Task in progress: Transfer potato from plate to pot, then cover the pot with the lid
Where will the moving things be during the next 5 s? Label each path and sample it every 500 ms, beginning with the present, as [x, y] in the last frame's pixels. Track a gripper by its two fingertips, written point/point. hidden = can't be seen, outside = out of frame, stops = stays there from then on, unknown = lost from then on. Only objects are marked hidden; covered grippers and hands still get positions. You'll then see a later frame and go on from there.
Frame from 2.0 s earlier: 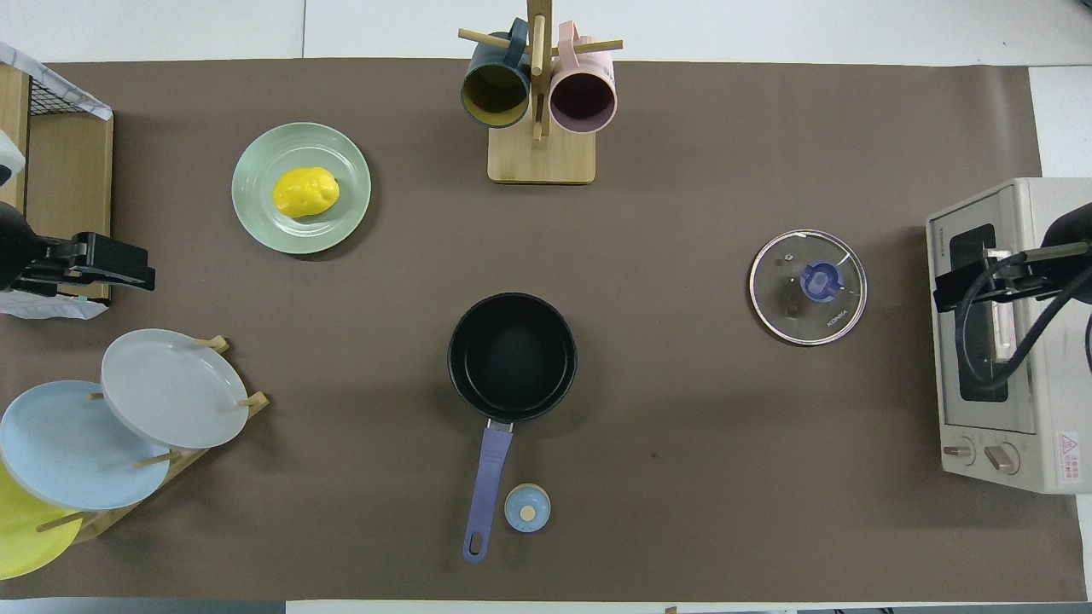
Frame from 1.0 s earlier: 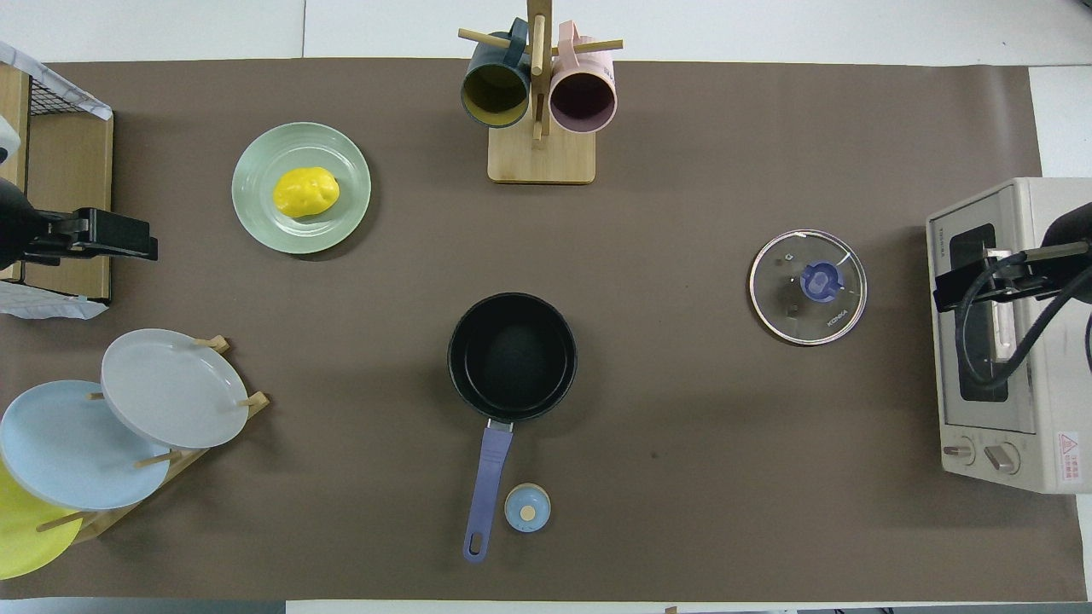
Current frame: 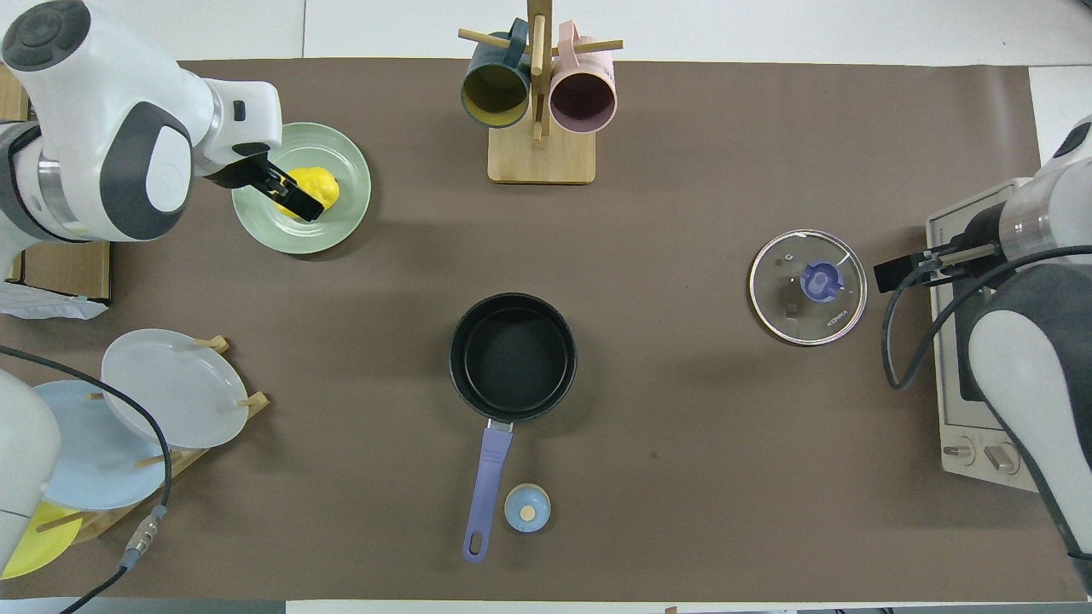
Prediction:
yellow potato: [305, 191] [305, 191] [305, 191] [305, 191] [300, 187] [283, 180] [318, 222] [471, 360] [502, 378] [514, 380] [519, 380]
glass lid with blue knob: [807, 287] [807, 287] [807, 287] [807, 287] [807, 287] [810, 287] [820, 285] [853, 270] [852, 273] [843, 275] [829, 275]
robot's left gripper: [312, 208]/[265, 173] [321, 192]/[277, 153] [313, 185]/[273, 143] [321, 198]/[283, 157] [318, 198]/[289, 167] [303, 163]/[258, 152] [394, 248]/[337, 259] [494, 334]/[446, 351] [524, 356]/[479, 373] [533, 362]/[491, 377] [538, 365]/[497, 379]
robot's right gripper: [968, 262]/[885, 279] [879, 251]/[814, 269] [854, 263]/[794, 281] [847, 270]/[789, 287] [838, 271]/[793, 287] [836, 272]/[798, 286] [865, 256]/[823, 272] [895, 246]/[846, 268] [891, 248]/[843, 270] [880, 249]/[832, 271] [869, 250]/[821, 271]

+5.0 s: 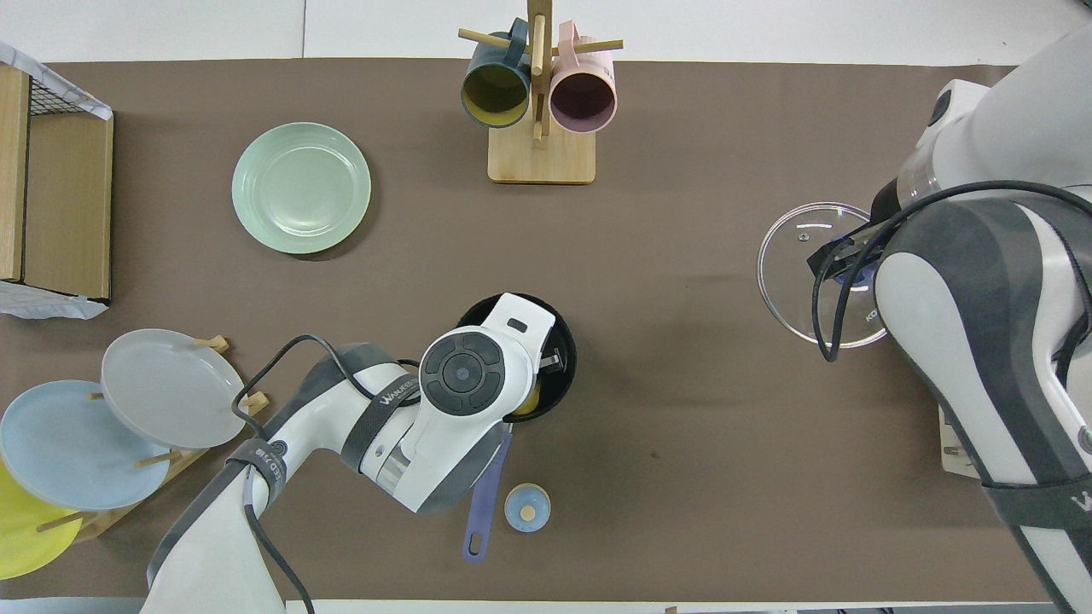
glass lid with blue knob: [829, 275] [817, 276] [817, 276] [777, 276] [617, 309] [532, 336] [513, 350] stops
robot's left gripper: [538, 365]/[497, 379] [543, 365]/[497, 379] [531, 356]/[468, 375] [402, 300]/[320, 326] [190, 287]/[99, 289] [153, 297]/[63, 295] [134, 265]/[39, 263] [141, 258]/[46, 256] [143, 268]/[49, 266] [142, 302]/[48, 300] [136, 298]/[42, 298]
robot's right gripper: [869, 250]/[821, 271] [857, 253]/[808, 273] [857, 251]/[808, 271] [828, 253]/[778, 272] [617, 302]/[566, 316] [563, 324]/[515, 337] [536, 334]/[490, 345] [530, 339]/[484, 350] stops

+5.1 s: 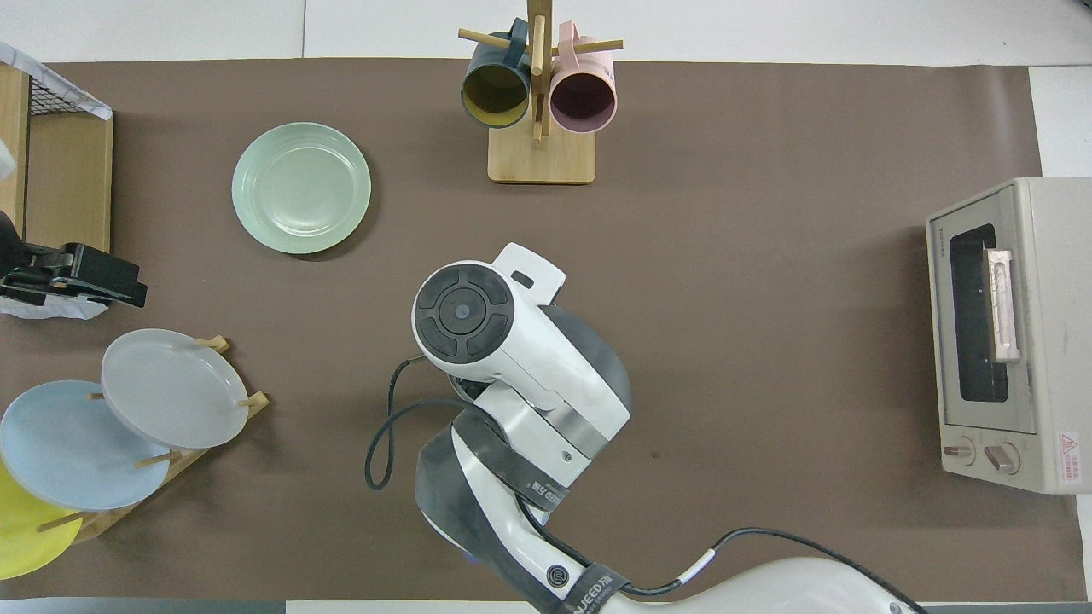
robot's right gripper: [530, 342]/[485, 353] [534, 339]/[489, 349] [534, 341]/[488, 352] [530, 343]/[485, 353] [533, 341]/[488, 352] [532, 342]/[487, 353] [531, 345]/[486, 355] [533, 346]/[488, 356] [546, 340]/[480, 354] [620, 283]/[541, 288] [851, 236]/[759, 250]

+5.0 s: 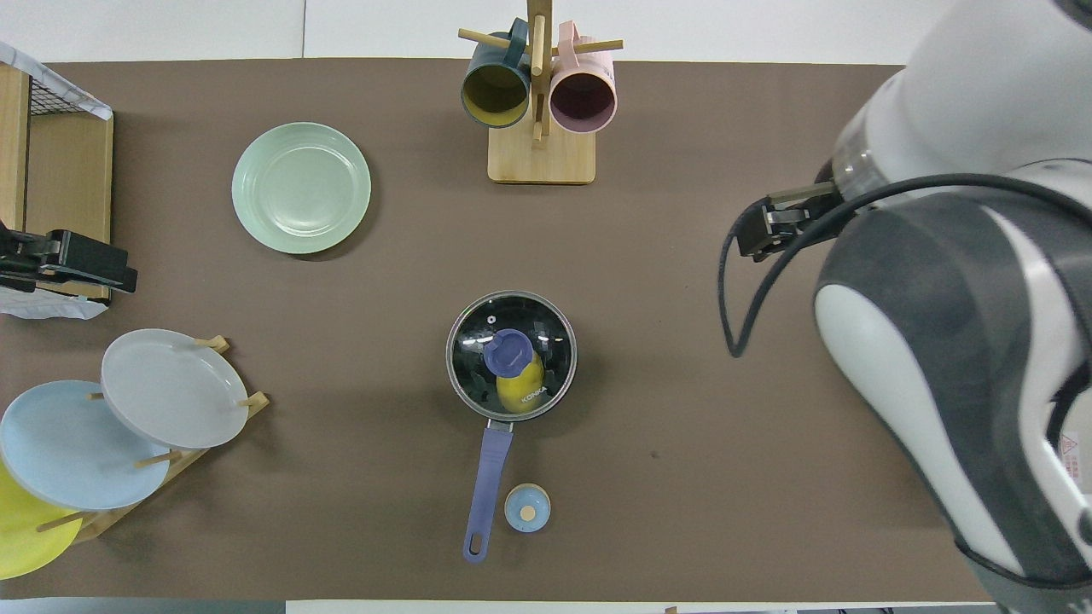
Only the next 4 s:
robot's right gripper: [851, 236]/[759, 250] [929, 232]/[836, 246] [977, 232]/[881, 244] [1006, 267]/[908, 280] [1024, 268]/[927, 276] [1026, 270]/[930, 277] [1040, 271]/[943, 276] stops

